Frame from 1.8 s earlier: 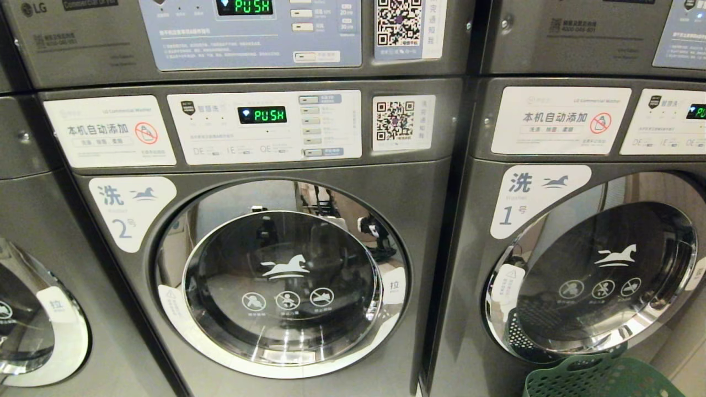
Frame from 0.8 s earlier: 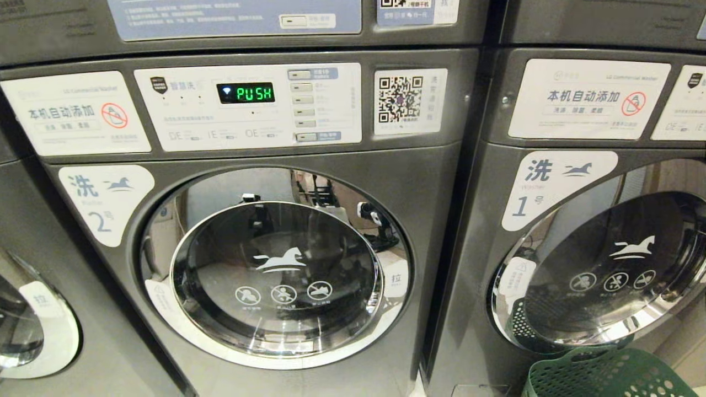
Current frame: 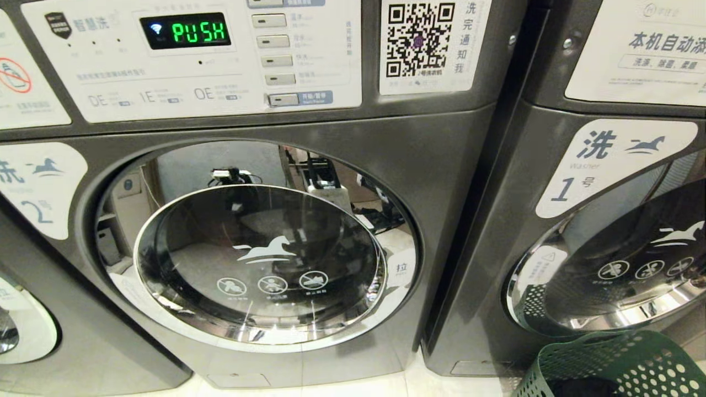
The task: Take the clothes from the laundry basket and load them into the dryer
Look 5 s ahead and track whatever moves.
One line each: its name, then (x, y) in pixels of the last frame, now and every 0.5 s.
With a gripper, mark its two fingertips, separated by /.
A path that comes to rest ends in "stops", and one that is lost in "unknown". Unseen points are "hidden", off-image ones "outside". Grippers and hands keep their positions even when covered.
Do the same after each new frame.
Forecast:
black garment: (582, 389) (588, 381) (594, 375) (600, 369) stops

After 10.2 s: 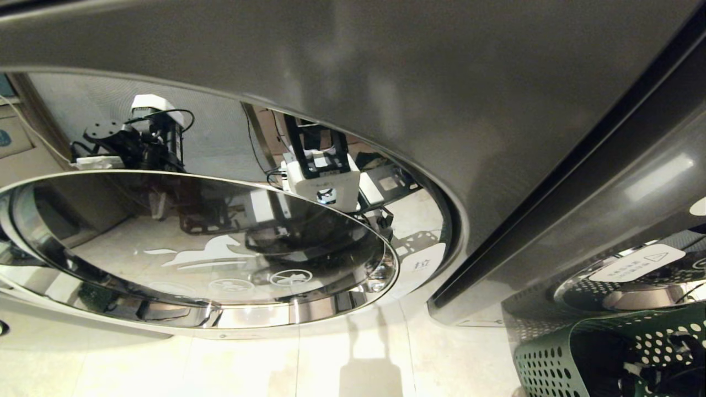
right gripper: (606, 388)/(621, 358) (595, 385)/(606, 354) (592, 382)/(600, 353) (590, 379)/(597, 352) (590, 373)/(596, 356) (592, 368)/(595, 361) (593, 368)/(597, 362) (606, 367)/(609, 360) (616, 367)/(619, 360) (624, 368)/(628, 361) (633, 369)/(636, 362)

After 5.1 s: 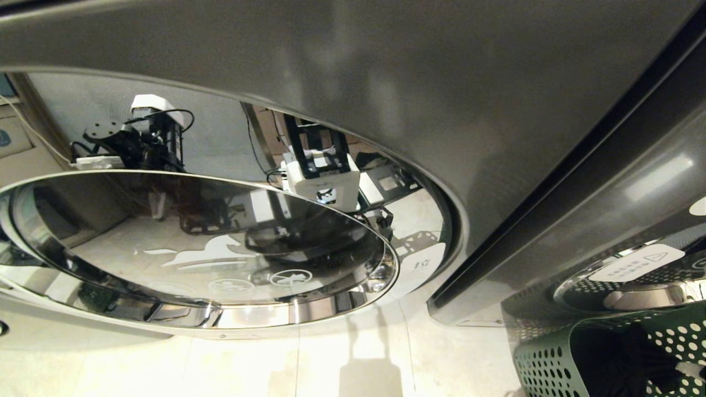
black garment: (609, 364) (606, 364) (603, 365) (603, 365) (603, 365) (603, 365) (603, 365) (623, 367) (634, 362) (643, 355) (641, 342)
right gripper: (634, 369)/(638, 362) (621, 376)/(628, 355) (608, 383)/(618, 348) (595, 380)/(603, 348) (586, 377)/(592, 349) (586, 372)/(590, 352) (592, 365)/(596, 357) (651, 363)/(655, 356) outside outside outside

